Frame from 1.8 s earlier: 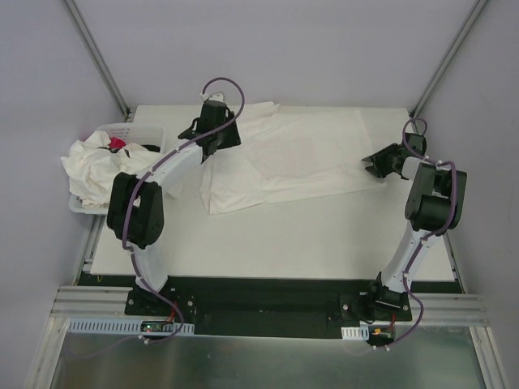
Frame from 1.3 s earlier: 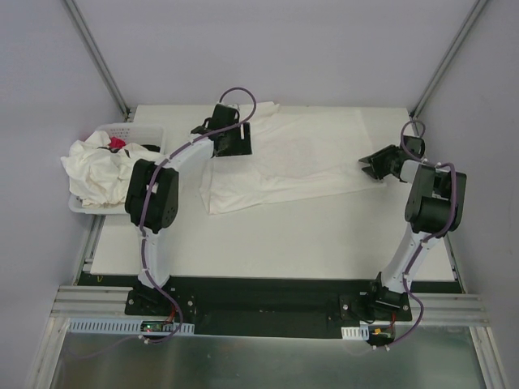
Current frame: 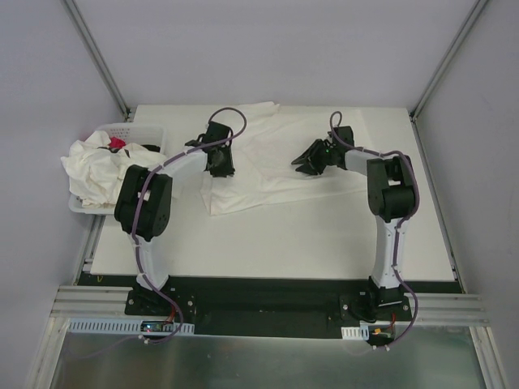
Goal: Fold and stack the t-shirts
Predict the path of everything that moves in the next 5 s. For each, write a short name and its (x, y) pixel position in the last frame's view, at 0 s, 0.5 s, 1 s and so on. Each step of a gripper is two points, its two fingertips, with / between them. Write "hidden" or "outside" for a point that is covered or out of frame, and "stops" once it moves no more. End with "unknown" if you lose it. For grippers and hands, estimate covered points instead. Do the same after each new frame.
robot's left gripper: (227, 175)/(232, 174) (226, 175)/(230, 174) (216, 159)/(231, 156) (214, 162)/(229, 159) (219, 160)/(229, 159) (225, 161)/(227, 160) (218, 162)/(232, 160) (212, 148)/(235, 146) (215, 154)/(235, 153) (218, 150)/(235, 149) (221, 150)/(233, 150)
robot's right gripper: (294, 164)/(297, 169) (317, 159)/(320, 165) (302, 159)/(306, 165) (309, 163)/(312, 169) (310, 163)/(313, 168) (310, 163)/(313, 168) (309, 161)/(312, 166) (309, 162)/(312, 167) stops

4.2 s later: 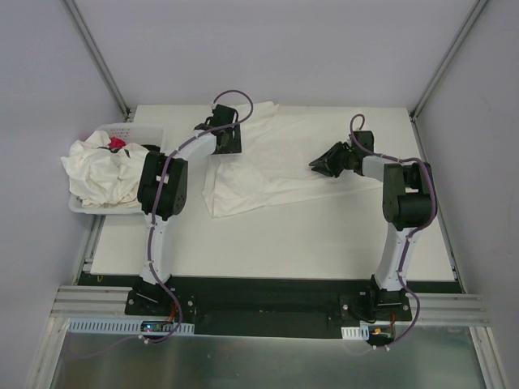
robot's left gripper: (216, 152)/(235, 151) (219, 150)/(235, 150) (219, 150)/(233, 150) (217, 153)/(224, 154) (221, 154)/(222, 154) (222, 154)/(223, 154) (232, 143)/(233, 143) (234, 142)/(235, 142) (226, 156)/(241, 158) (222, 144)/(243, 147) (229, 142)/(241, 144)

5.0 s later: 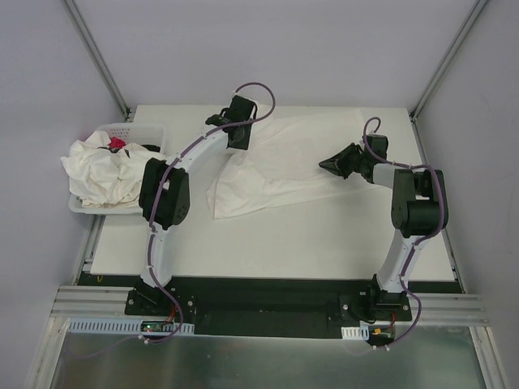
robot's left gripper: (230, 144)/(241, 146) (232, 149)/(240, 151) (234, 149)/(238, 150) (237, 150)/(238, 151) (232, 151)/(233, 151) (210, 121)/(212, 121) (215, 126)/(216, 126) (215, 138)/(216, 138) (210, 158)/(211, 158) (222, 193)/(223, 193) (230, 197)/(231, 197)

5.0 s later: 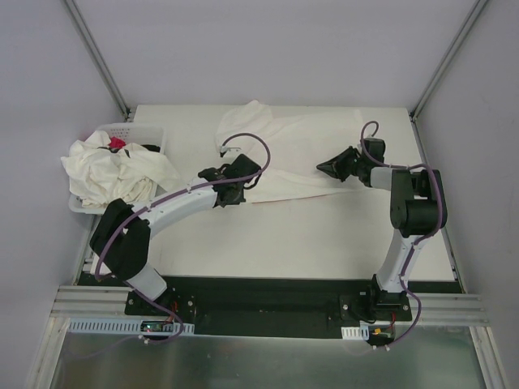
robot's left gripper: (230, 197)/(231, 197) (234, 156)/(235, 156) (230, 157)/(231, 157) (229, 156)/(230, 156) (229, 156)/(230, 156) (229, 157)/(230, 157) (228, 157)/(229, 157) (231, 160)/(232, 160) (232, 162)/(233, 162) (226, 156)/(227, 156) (198, 139)/(199, 139)
robot's right gripper: (318, 166)/(318, 167) (345, 148)/(347, 152) (371, 154)/(372, 158) (378, 160)/(379, 166) (380, 155)/(381, 161) (373, 154)/(375, 159) (371, 154)/(372, 157) (370, 159)/(370, 160) (376, 159)/(376, 159) (381, 162)/(381, 162) (383, 160)/(383, 160)

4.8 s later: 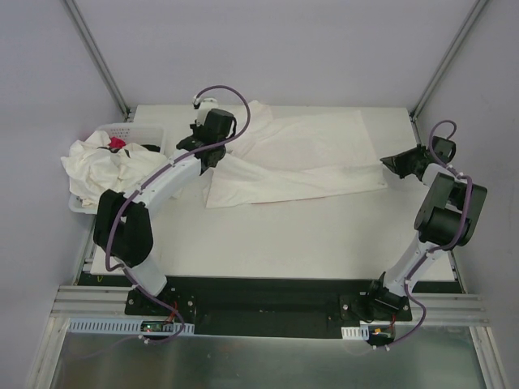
robot's left gripper: (202, 143)/(203, 143) (194, 136)/(195, 136) (194, 133)/(195, 133) (196, 135)/(197, 135) (187, 143)/(188, 143) (208, 173)/(209, 173) (198, 176)/(200, 176) (181, 184)/(182, 184) (176, 186)/(177, 186) (176, 186)/(177, 186) (179, 179)/(180, 179)
robot's right gripper: (383, 160)/(383, 160) (384, 164)/(384, 164) (387, 164)/(387, 164) (394, 161)/(394, 161) (392, 167)/(392, 167) (379, 186)/(379, 186) (386, 194)/(386, 194) (393, 198)/(393, 198) (398, 202)/(398, 202) stops

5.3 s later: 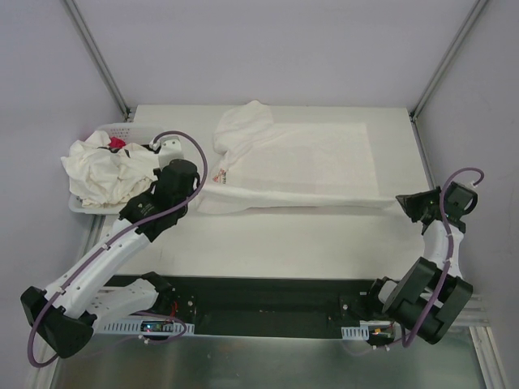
robot's left gripper: (179, 178)/(180, 178) (181, 177)/(182, 177) (180, 177)/(182, 177) (180, 177)/(181, 177) (186, 173)/(187, 173) (188, 171)/(189, 170) (196, 159)/(197, 159) (208, 142)/(209, 142) (203, 142)/(204, 142) (205, 145)/(206, 145) (204, 146)/(212, 145)
robot's right gripper: (399, 197)/(399, 197) (398, 191)/(398, 191) (396, 189)/(396, 189) (392, 185)/(392, 185) (390, 184)/(390, 184) (388, 178)/(389, 181) (390, 163)/(392, 168) (354, 150)/(356, 154) (290, 140)/(293, 144) (256, 169)/(259, 172) (252, 171)/(255, 173)

